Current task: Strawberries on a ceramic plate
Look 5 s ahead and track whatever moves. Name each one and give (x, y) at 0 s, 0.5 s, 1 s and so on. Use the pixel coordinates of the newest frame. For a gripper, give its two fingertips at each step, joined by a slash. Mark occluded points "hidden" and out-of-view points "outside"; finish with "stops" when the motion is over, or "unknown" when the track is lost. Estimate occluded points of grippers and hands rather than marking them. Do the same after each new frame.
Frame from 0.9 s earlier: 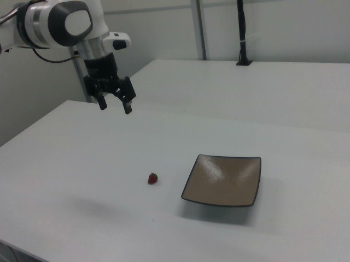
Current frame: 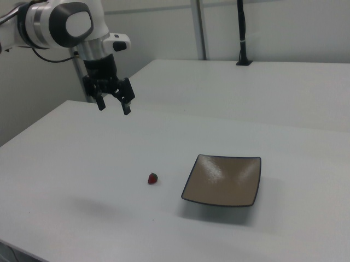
red strawberry: (153, 179) (153, 179) (153, 179) (153, 179) (153, 179) (153, 179) (153, 179) (153, 179) (151, 173) (146, 159) (142, 146)
gripper: (127, 114)/(104, 110) (136, 121)/(108, 122) (149, 131)/(120, 133) (162, 149)/(135, 151) (170, 164)/(144, 166) (170, 172)/(145, 174) (167, 174)/(142, 176) (165, 179)/(142, 181) (161, 182)/(147, 183) (158, 174)/(149, 175) (148, 150)/(138, 151)

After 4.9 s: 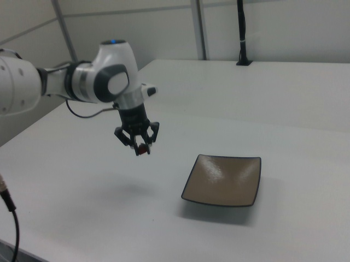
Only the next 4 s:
red strawberry: (142, 148) (139, 132) (162, 136) (191, 144) (212, 155) (218, 168) (222, 180) (221, 183) (220, 186)
gripper: (149, 154)/(140, 155) (144, 135)/(133, 136) (164, 136)/(153, 136) (202, 149)/(192, 148) (222, 159)/(211, 159) (229, 173)/(220, 172) (234, 174)/(215, 174) (227, 154)/(199, 153) (196, 128)/(168, 123)

